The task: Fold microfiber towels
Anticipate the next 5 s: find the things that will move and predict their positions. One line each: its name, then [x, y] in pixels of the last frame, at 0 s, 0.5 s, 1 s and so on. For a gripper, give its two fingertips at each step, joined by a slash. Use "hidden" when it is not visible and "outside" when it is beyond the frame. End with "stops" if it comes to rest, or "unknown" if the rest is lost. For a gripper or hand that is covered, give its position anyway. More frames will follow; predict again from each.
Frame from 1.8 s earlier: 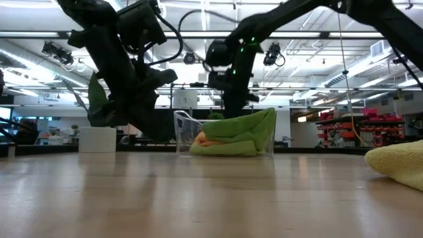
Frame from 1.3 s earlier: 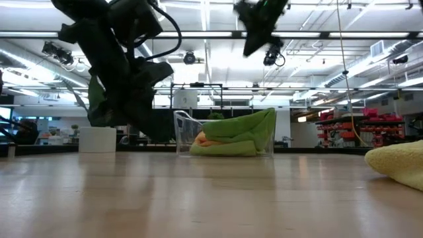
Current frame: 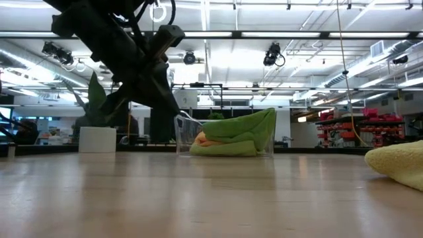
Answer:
yellow microfiber towel: [402, 164] [402, 164] [402, 164] [402, 164] [402, 164] [402, 164] [402, 164] [401, 163] [396, 161] [380, 156] [352, 150]
robot's left gripper: [176, 115]/[178, 113] [174, 110]/[176, 108] [182, 74]/[185, 69] [224, 93]/[229, 84] [233, 83]/[241, 69] [230, 89]/[239, 73] [228, 93]/[238, 76] [229, 95]/[238, 79] [226, 90]/[236, 70] [234, 94]/[243, 78] [242, 99]/[250, 86]
robot's right gripper: outside outside outside outside outside outside outside outside outside [340, 125]/[340, 125] [302, 113]/[302, 113]

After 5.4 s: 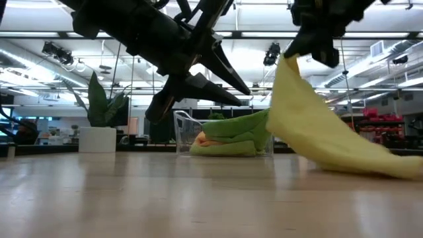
yellow microfiber towel: [321, 132] [282, 108] [313, 107] [345, 107] [375, 109] [380, 147] [372, 160] [365, 132] [338, 110] [332, 107] [328, 105]
robot's left gripper: [240, 102]/[248, 91] [242, 97]/[249, 87] [236, 90]/[243, 84] [243, 79]/[250, 72] [264, 62]/[268, 53] [271, 57]/[274, 45] [274, 64]/[277, 51] [283, 41]/[284, 25] [309, 8]/outside [276, 62]/[283, 54] [273, 86]/[280, 77]
robot's right gripper: [287, 60]/[287, 60] [289, 39]/[289, 39] [283, 14]/[283, 14] outside outside outside outside [394, 6]/[394, 6] [325, 13]/[325, 13] [328, 14]/[328, 14] [334, 8]/[334, 8]

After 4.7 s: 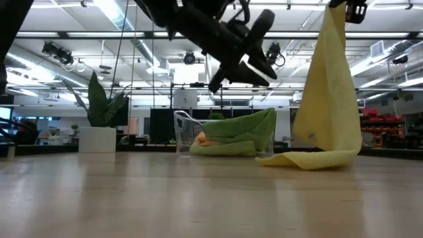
yellow microfiber towel: [329, 106] [328, 104] [316, 91] [313, 91] [311, 92] [308, 92] [304, 91] [299, 86] [304, 81] [310, 76] [316, 74]
robot's left gripper: [272, 80]/[279, 73] [274, 91]/[282, 82] [280, 95]/[287, 86] [284, 91]/[291, 81] [287, 89]/[293, 79] [287, 94]/[293, 85] [295, 99]/[297, 97] [277, 96]/[278, 96] [244, 60]/[244, 60] [227, 5]/[228, 4] outside
robot's right gripper: [332, 9]/[332, 9] [333, 6]/[333, 6] outside outside outside outside outside outside outside outside outside

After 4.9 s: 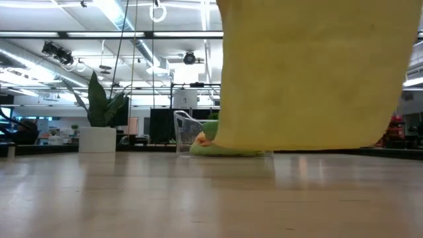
yellow microfiber towel: [314, 71] [326, 82] [332, 90] [315, 78] [299, 55] [304, 52] [299, 66] [297, 87] [298, 91] [281, 94] [277, 93]
robot's left gripper: outside outside outside outside outside outside outside outside [183, 9]/[183, 9] [196, 24]/[196, 23] [191, 13]/[192, 13]
robot's right gripper: outside outside outside outside outside outside outside outside [397, 13]/[397, 13] [347, 28]/[347, 28] [331, 21]/[331, 21]

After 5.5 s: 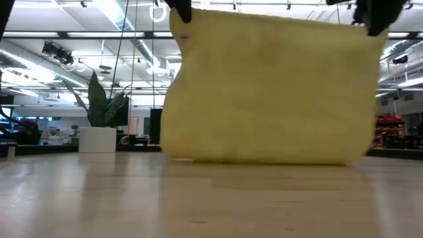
yellow microfiber towel: [272, 93] [283, 110] [294, 127] [278, 141] [271, 148] [273, 154] [281, 159] stops
robot's left gripper: [176, 22]/[176, 22] [166, 29]/[166, 29] [170, 82]/[170, 82] [174, 95]/[174, 95] [155, 128]/[155, 128] [169, 130]/[169, 130] [137, 127]/[142, 133] [145, 106]/[153, 110] [147, 92]/[151, 93] [128, 93]/[129, 93] [137, 106]/[144, 102]
robot's right gripper: [379, 37]/[379, 37] outside [411, 93]/[411, 93] [352, 125]/[352, 125] [330, 141]/[330, 141] [323, 150]/[323, 150] [320, 158]/[322, 158] [319, 146]/[323, 147] [349, 109]/[355, 118] [356, 98]/[361, 108] [370, 100]/[374, 111]

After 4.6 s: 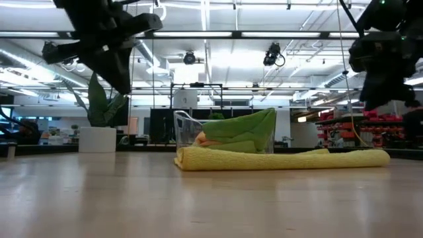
yellow microfiber towel: [281, 159] [281, 159] [281, 159] [281, 159] [281, 159] [281, 159] [279, 159] [272, 159] [262, 159] [256, 159] [252, 158]
robot's left gripper: [125, 93]/[128, 92] [138, 110]/[147, 105] [141, 134]/[153, 124] [137, 143]/[157, 128] [141, 146]/[162, 131] [145, 144]/[166, 128] [148, 142]/[168, 126] [148, 142]/[168, 126] [150, 140]/[169, 124] [159, 129]/[170, 118] [170, 126]/[171, 125]
robot's right gripper: [360, 101]/[365, 110] [367, 97]/[370, 108] [366, 119]/[373, 134] [362, 136]/[373, 149] [349, 144]/[361, 157] [341, 152]/[354, 164] [337, 155]/[351, 168] [313, 154]/[327, 165] [302, 153]/[312, 162] [305, 157]/[306, 158] [300, 154]/[300, 155]

